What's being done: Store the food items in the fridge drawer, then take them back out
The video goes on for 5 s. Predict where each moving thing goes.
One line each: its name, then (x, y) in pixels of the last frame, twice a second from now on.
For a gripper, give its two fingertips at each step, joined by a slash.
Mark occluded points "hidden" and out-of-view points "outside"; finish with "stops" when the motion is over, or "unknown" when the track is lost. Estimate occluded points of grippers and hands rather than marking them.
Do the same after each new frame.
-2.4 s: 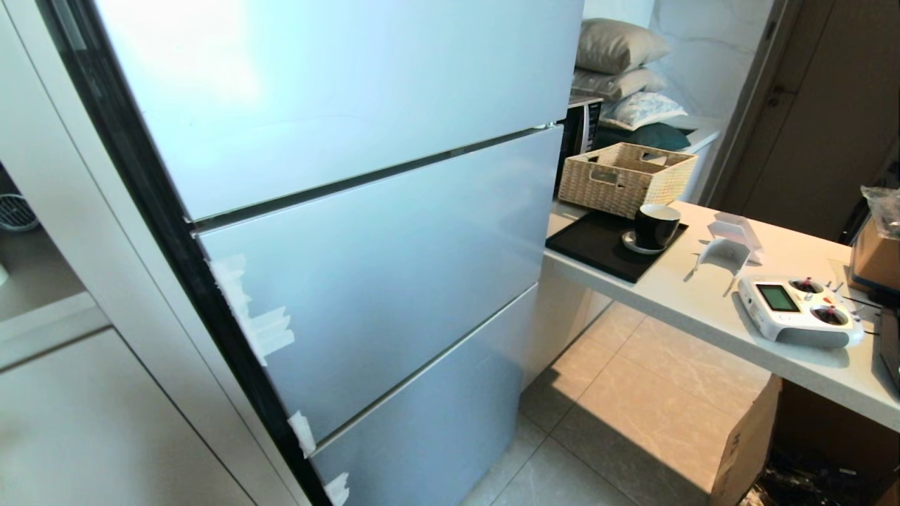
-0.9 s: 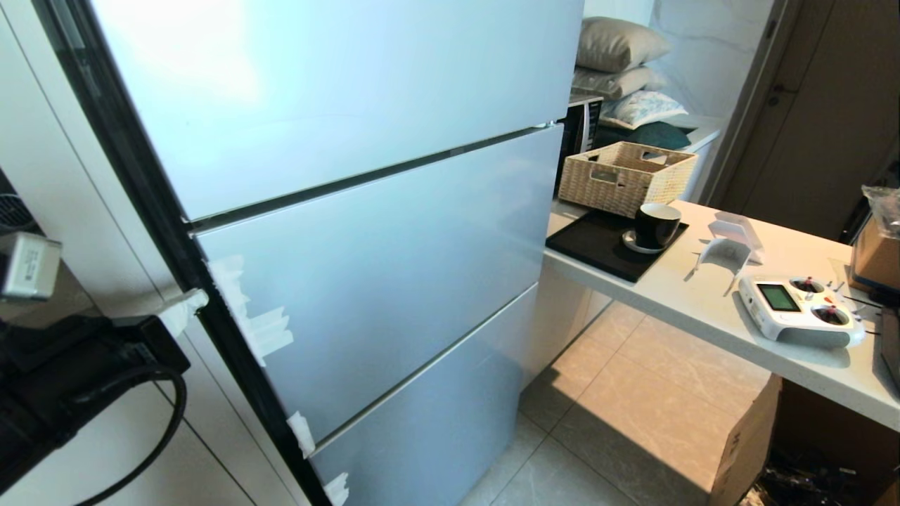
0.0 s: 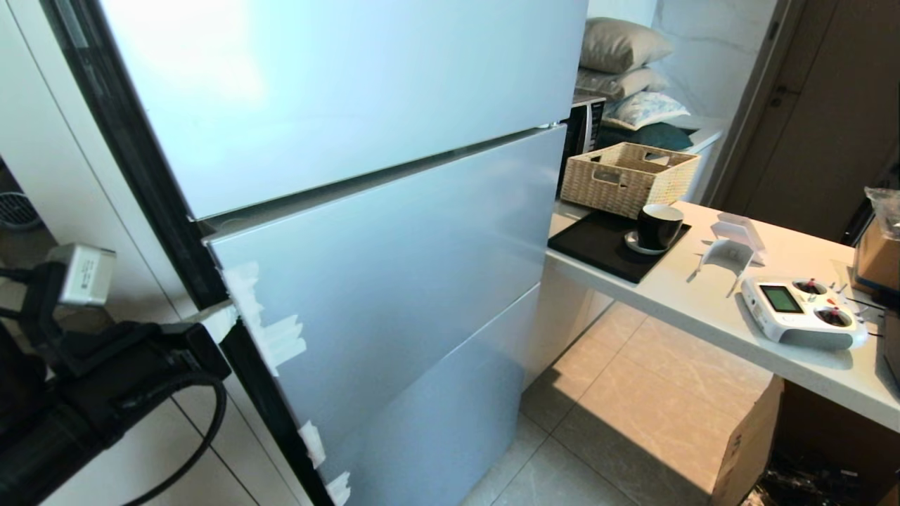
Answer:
silver fridge door: (399, 282) (463, 310) (526, 337) (642, 318) (715, 280) (713, 267) (714, 277) (714, 285) (716, 291) (749, 296) (809, 302)
clear plastic fridge drawer: hidden hidden (397, 288) (397, 288) (397, 288) (397, 288) (397, 288) (397, 288) (399, 288) (443, 285) (562, 289)
red apple: hidden hidden (328, 268) (328, 268) (328, 268) (328, 268) (328, 268) (328, 268) (330, 268) (373, 263) (485, 258)
small orange pumpkin: hidden hidden (377, 256) (377, 256) (377, 256) (377, 256) (377, 256) (377, 256) (379, 255) (420, 253) (531, 255)
left gripper: (236, 311)/(231, 304) (255, 391)/(248, 382) (273, 471)/(265, 460) outside outside outside outside outside outside outside outside

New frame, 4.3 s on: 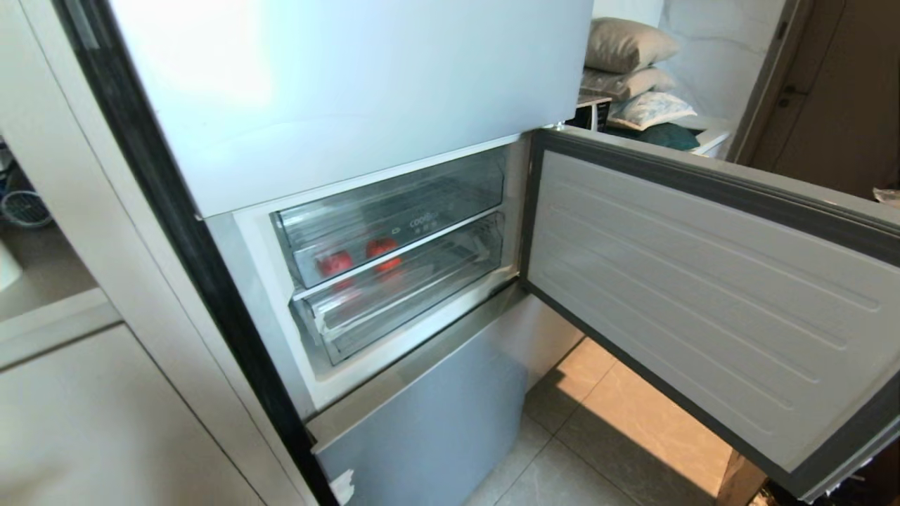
silver fridge door: (721, 294) (803, 302) hidden hidden hidden hidden hidden hidden hidden hidden hidden
clear plastic fridge drawer: (404, 287) (521, 281) (645, 308) (769, 337) (785, 342) stops
red apple: (335, 267) (448, 255) (559, 266) (669, 279) (683, 282) stops
small orange pumpkin: (384, 254) (493, 250) (608, 269) (723, 288) (740, 292) stops
right gripper: outside outside outside outside outside (762, 399)/(778, 395) (716, 378)/(752, 375) (672, 359)/(727, 356) (658, 349)/(717, 346) (654, 340)/(711, 338) (649, 332)/(694, 331)

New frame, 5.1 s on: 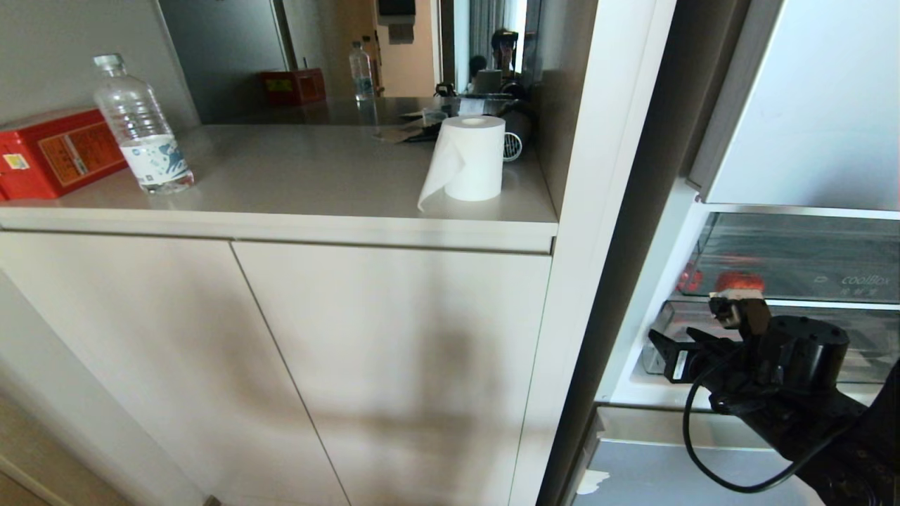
clear plastic fridge drawer: (785, 342) (786, 344) (791, 352) (794, 360) (793, 358) (793, 358) (793, 358) (795, 362) (803, 377) (819, 412) (823, 419)
red apple: (683, 282) (687, 284) (694, 294) (700, 304) (697, 302) (697, 302) (697, 302) (701, 307) (712, 320) (767, 418) (772, 456)
small orange pumpkin: (740, 292) (744, 294) (755, 304) (766, 316) (762, 313) (762, 313) (762, 313) (767, 317) (785, 335) (826, 386) (839, 399)
right gripper: (648, 332)/(688, 330) (657, 338)/(678, 336) (672, 358)/(683, 355) (690, 387)/(715, 383) (703, 382)/(749, 375) (734, 345)/(755, 341) (740, 323)/(747, 320) (725, 334)/(732, 331) (765, 371)/(772, 368) (795, 404)/(802, 401) (799, 394)/(806, 391)

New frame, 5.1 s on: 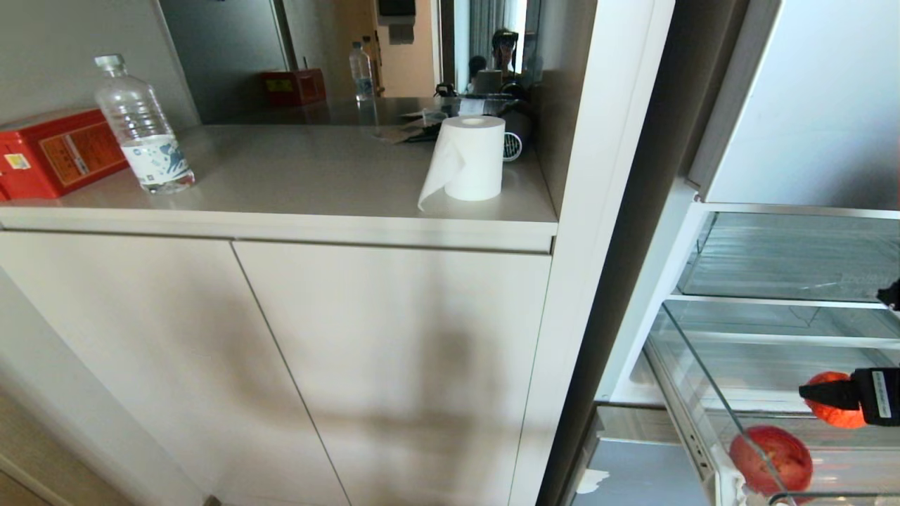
small orange pumpkin: (840, 399) (840, 401) (840, 401) (840, 401) (838, 400) (834, 398) (840, 380) (859, 365) (882, 357) (899, 353) hidden
right gripper: (799, 391)/(806, 388) (795, 378)/(802, 373) (792, 379)/(811, 371) (789, 382)/(822, 369) (786, 386)/(834, 369) (791, 391)/(837, 373) (803, 374)/(846, 358) (822, 359)/(863, 345) (844, 354)/(884, 340) (868, 351)/(899, 337) outside

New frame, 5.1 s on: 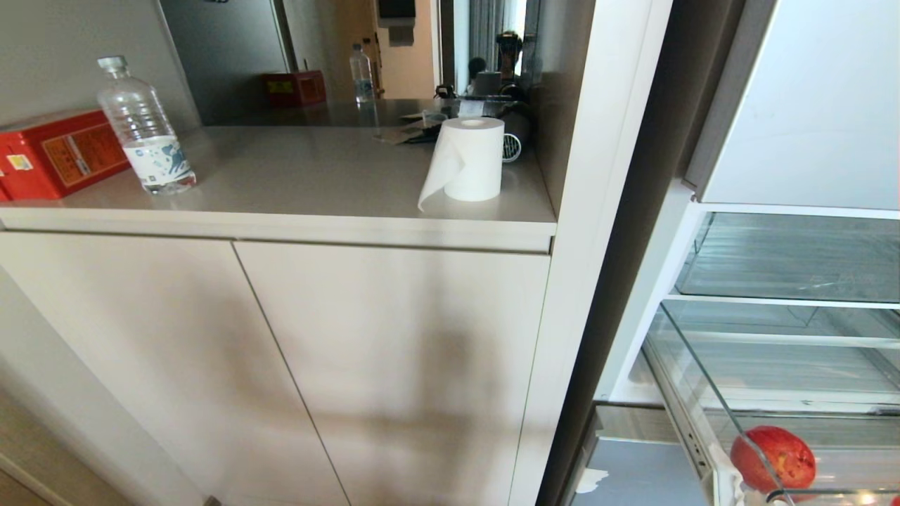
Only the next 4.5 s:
silver fridge door: hidden hidden hidden (848, 297) (788, 286) (759, 277) (745, 273) stops
clear plastic fridge drawer: (820, 419) (817, 417) (781, 405) (656, 373) (533, 347) (491, 348) (471, 349) stops
red apple: (773, 460) (770, 458) (730, 441) (605, 400) (500, 378) (461, 380) (443, 381) stops

